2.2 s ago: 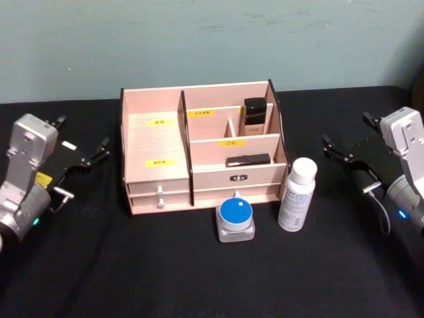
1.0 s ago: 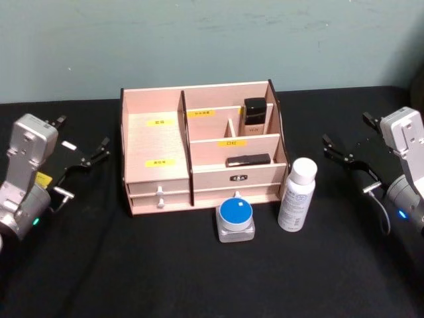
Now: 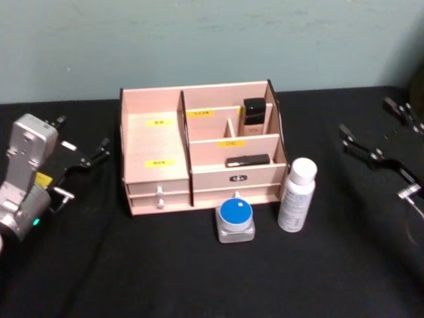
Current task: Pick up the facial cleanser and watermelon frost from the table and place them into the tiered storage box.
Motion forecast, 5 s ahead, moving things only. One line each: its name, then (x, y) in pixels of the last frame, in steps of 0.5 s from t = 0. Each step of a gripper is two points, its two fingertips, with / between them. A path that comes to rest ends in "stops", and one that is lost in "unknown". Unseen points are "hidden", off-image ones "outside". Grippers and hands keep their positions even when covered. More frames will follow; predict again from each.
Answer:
white bottle: (297, 195) (297, 195) (297, 195) (297, 195) (297, 195) (297, 195) (298, 194) (296, 186) (290, 168) (283, 149) (258, 127)
robot's right gripper: (344, 130)/(387, 104) (329, 190)/(368, 161) (313, 216)/(348, 188) (295, 207)/(328, 180) (284, 198)/(317, 171) (282, 194)/(315, 169) (284, 193)/(312, 170) (288, 189)/(308, 173) (290, 184)/(310, 168) (276, 154)/(297, 134) (230, 112)/(251, 90)

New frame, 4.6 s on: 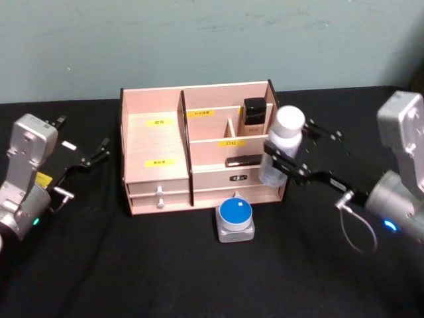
white bottle: (282, 146) (252, 122) (227, 102) (221, 98) (217, 97) (215, 101) (214, 106) (214, 113) (214, 117) stops
robot's right gripper: (267, 142)/(288, 121) (224, 107)/(244, 86) (213, 98)/(232, 79) (208, 93)/(227, 74) (201, 93)/(220, 75) (201, 96)/(220, 78) (202, 103)/(220, 86) (202, 110)/(220, 94) (202, 115)/(219, 99) (199, 117)/(222, 95) (204, 117)/(232, 88)

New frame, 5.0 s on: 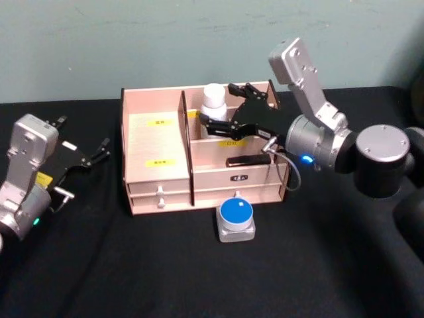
clear jar with blue lid: (235, 220) (235, 220) (235, 220) (235, 220) (235, 220) (235, 220) (235, 220) (235, 220) (233, 221) (230, 217) (207, 196)
robot's right gripper: (204, 117)/(232, 88) (227, 144)/(258, 115) (228, 211)/(260, 182) (234, 232)/(266, 202) (230, 231)/(261, 203) (225, 226)/(255, 198) (219, 226)/(249, 199) (219, 227)/(248, 199) (223, 223)/(244, 203) (222, 220)/(243, 200) (197, 195)/(219, 172)

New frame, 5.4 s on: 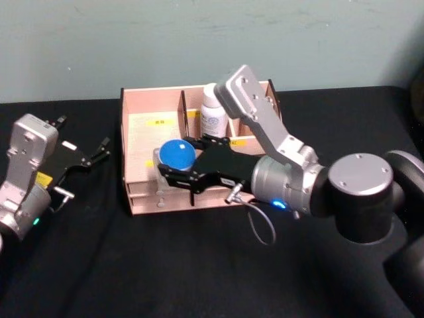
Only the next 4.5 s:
clear jar with blue lid: (175, 166) (160, 153) (161, 144) stops
robot's right gripper: (164, 167)/(187, 143) (150, 155)/(172, 132) (149, 143)/(172, 123) (151, 145)/(173, 125) (149, 147)/(175, 124) (148, 137)/(179, 107) (181, 88)/(220, 57) (269, 72)/(314, 48) (307, 96)/(351, 77) (306, 108)/(348, 89)

